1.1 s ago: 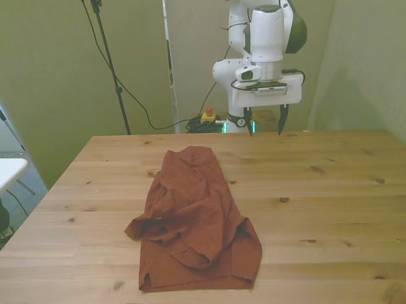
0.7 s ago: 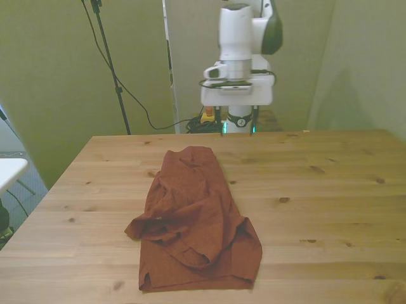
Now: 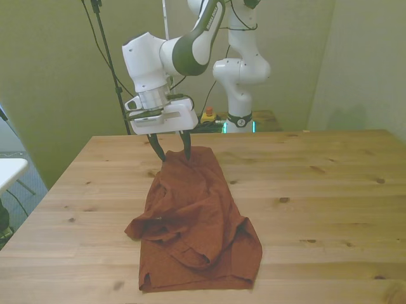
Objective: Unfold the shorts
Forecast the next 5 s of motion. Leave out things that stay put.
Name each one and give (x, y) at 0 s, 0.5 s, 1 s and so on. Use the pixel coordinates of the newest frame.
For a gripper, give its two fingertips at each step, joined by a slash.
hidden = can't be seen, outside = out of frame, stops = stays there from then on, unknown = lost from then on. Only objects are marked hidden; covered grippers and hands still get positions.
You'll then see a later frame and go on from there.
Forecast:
rust-brown shorts: (195, 226) (195, 226) (197, 227) (197, 226) (198, 225) (200, 225) (205, 223) stops
gripper: (166, 159)/(188, 159) (164, 159)/(184, 156) (175, 163)/(195, 156) (176, 160)/(188, 155) (189, 151)/(192, 149) (232, 147)/(232, 147) (264, 147)/(264, 147) (265, 148)/(273, 144) (214, 153)/(238, 149) (171, 190)/(199, 194) (165, 198)/(185, 209)

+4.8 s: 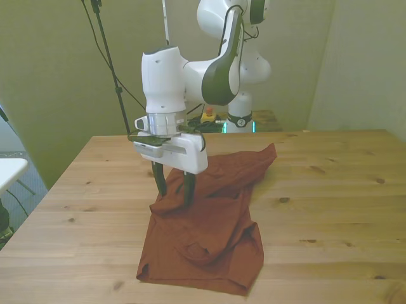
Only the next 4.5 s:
rust-brown shorts: (207, 222) (207, 222) (208, 222) (209, 222) (209, 222) (211, 221) (224, 223) (241, 227) (245, 226) (246, 228)
gripper: (165, 194)/(187, 204) (166, 201)/(185, 212) (170, 204)/(185, 213) (175, 206)/(182, 210) (188, 206)/(188, 206) (252, 209)/(252, 209) (301, 221)/(301, 221) (347, 228)/(347, 228) (348, 218)/(350, 217) (336, 170)/(353, 166)

